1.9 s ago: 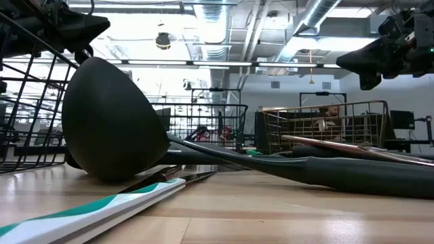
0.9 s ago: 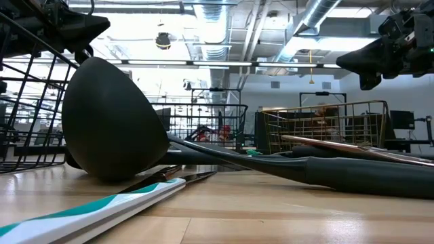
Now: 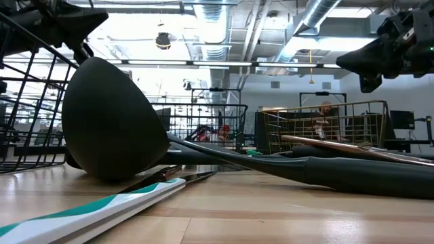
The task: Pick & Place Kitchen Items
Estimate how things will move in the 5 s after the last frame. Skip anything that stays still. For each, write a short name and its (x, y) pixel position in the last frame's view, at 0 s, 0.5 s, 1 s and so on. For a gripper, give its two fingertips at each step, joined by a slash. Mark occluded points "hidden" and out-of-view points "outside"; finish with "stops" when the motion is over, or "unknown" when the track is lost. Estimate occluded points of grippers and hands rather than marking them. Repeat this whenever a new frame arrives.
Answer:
black spatula with steel shaft: (383, 153) (383, 153) (383, 153) (383, 153) (383, 153) (383, 153) (387, 143) (366, 71) (365, 72) (365, 77) (365, 91)
robot's left gripper: (107, 14)/(107, 14) outside outside outside outside stops
robot's right gripper: (336, 62)/(336, 63) (343, 20)/(343, 22) outside/(343, 4) (409, 55)/(410, 56) (389, 119)/(407, 123) (373, 161)/(389, 161) (362, 147)/(368, 148) (330, 75)/(334, 77) (339, 63)/(343, 65) (334, 91)/(338, 92) (332, 110)/(335, 110)

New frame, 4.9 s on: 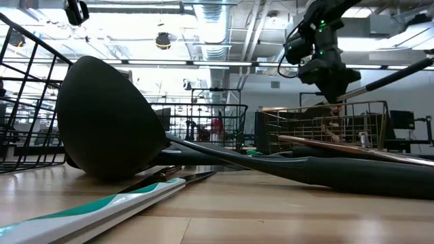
black spatula with steel shaft: (366, 89) (365, 98) (362, 109) (361, 114) stops
copper utensil: (359, 150) (359, 150) (359, 150) (359, 150) (359, 150) (359, 150) (359, 150) (359, 150) (359, 150) (359, 150) (340, 126)
robot's right gripper: (333, 107)/(335, 107) (327, 116)/(330, 116) (320, 115)/(327, 116) (303, 66)/(312, 70) (342, 12)/(351, 26) (398, 9)/(412, 25) (342, 54)/(356, 70) (351, 122)/(360, 127) (354, 163)/(364, 163) (357, 189)/(364, 187) (356, 183)/(358, 182)

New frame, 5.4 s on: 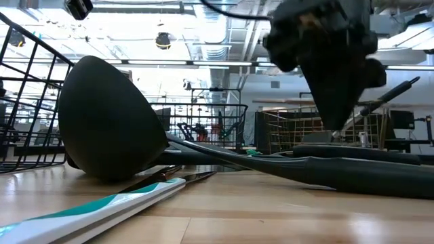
copper utensil: (320, 102) (294, 68) (267, 33) (226, 58) (201, 83) (200, 109) (200, 121) (201, 134) hidden hidden hidden
robot's right gripper: (329, 128)/(331, 129) (297, 60)/(298, 63) (248, 45)/(250, 47) (202, 55)/(204, 56) (192, 90)/(193, 91) (191, 114)/(192, 114) (191, 123)/(192, 123) (190, 123)/(193, 123) (188, 98)/(197, 101) (218, 19)/(226, 28) outside/(276, 1)

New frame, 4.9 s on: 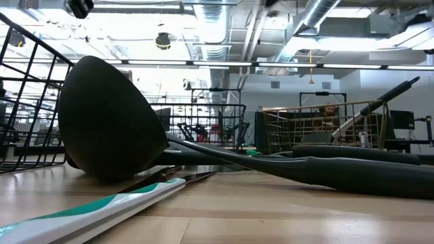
black slotted turner: (319, 155) (319, 155) (319, 155) (319, 155) (319, 155) (319, 155) (317, 146) (321, 111) (326, 72) (324, 43) (320, 30)
robot's right gripper: outside/(267, 6) outside/(336, 4) (365, 76)/(378, 84) (337, 144)/(354, 146) (309, 167)/(326, 168) (313, 167)/(318, 168) (305, 153)/(310, 154) (290, 120)/(295, 123) (278, 79)/(282, 83) (277, 42)/(280, 47) (263, 22)/(266, 28)

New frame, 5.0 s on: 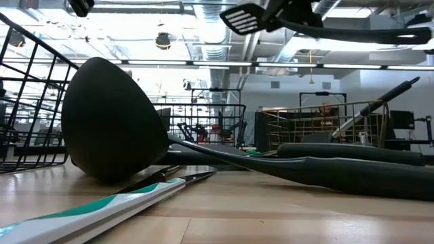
black slotted turner: (320, 30) (288, 8) hidden hidden hidden hidden hidden hidden hidden hidden hidden
robot's right gripper: (263, 22)/(266, 28) outside outside outside outside outside outside outside outside outside outside

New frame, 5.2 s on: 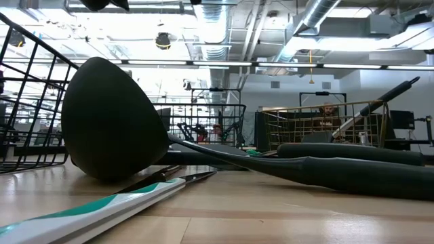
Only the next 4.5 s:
black slotted turner: hidden hidden hidden hidden hidden (118, 2) (75, 0) hidden hidden hidden

